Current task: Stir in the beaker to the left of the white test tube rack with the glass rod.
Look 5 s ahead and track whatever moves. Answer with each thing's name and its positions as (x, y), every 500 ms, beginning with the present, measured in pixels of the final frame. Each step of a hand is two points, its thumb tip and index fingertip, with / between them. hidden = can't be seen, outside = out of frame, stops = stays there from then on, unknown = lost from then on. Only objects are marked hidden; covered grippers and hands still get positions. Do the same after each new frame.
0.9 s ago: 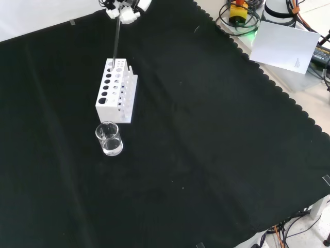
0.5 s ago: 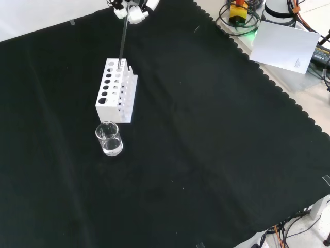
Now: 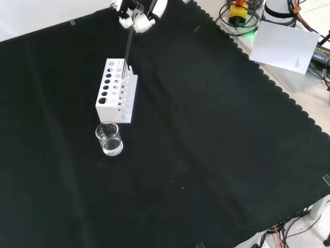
glass rod: (129, 46) (131, 64) (132, 80) (126, 96) (117, 104) (109, 100) (105, 100) (105, 105) (105, 110) (106, 112) (112, 116)
white five-fingered robot hand: (137, 25)/(128, 23) (140, 42)/(132, 40) (141, 60)/(133, 59) (133, 75)/(126, 77) (124, 84)/(116, 86) (115, 80)/(107, 82) (110, 81)/(101, 83) (109, 87)/(101, 88) (108, 92)/(100, 94) (109, 96)/(101, 98) (115, 100)/(107, 101)

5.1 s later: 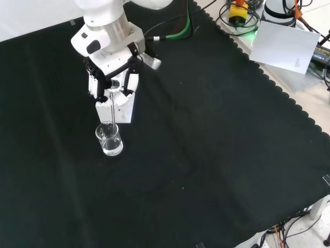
glass rod: (113, 117) (107, 122) (106, 119) (107, 118) (112, 121) (113, 128) (114, 123) (115, 119) (114, 120) (109, 124) (103, 122)
white five-fingered robot hand: (117, 101)/(108, 102) (110, 107)/(102, 109) (108, 104)/(100, 105) (110, 102)/(102, 104) (116, 105)/(108, 108) (118, 113)/(110, 116) (119, 108)/(111, 111) (120, 104)/(112, 106) (120, 104)/(112, 106) (114, 108)/(107, 111) (107, 106)/(98, 109)

